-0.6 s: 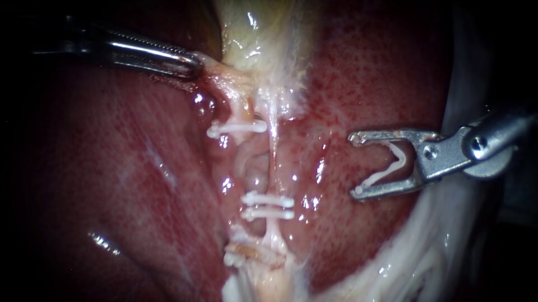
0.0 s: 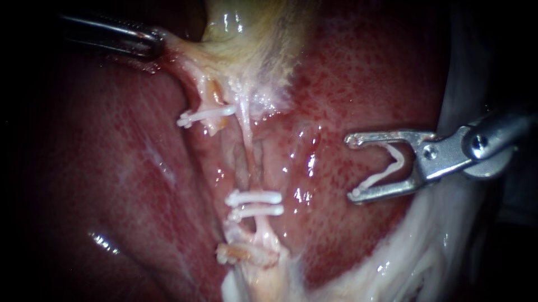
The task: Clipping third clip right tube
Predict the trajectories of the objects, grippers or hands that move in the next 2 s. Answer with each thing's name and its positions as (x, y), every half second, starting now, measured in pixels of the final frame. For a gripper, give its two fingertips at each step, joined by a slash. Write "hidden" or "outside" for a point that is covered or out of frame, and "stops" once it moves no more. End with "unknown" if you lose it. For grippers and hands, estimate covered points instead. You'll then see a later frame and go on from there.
white V-shaped surgical clip: (382, 164) (320, 169) (297, 164) (273, 160) (259, 158)
right gripper: (346, 140)/(350, 198) (288, 147)/(285, 200) (262, 146)/(262, 193) (237, 145)/(238, 185) (221, 144)/(224, 181)

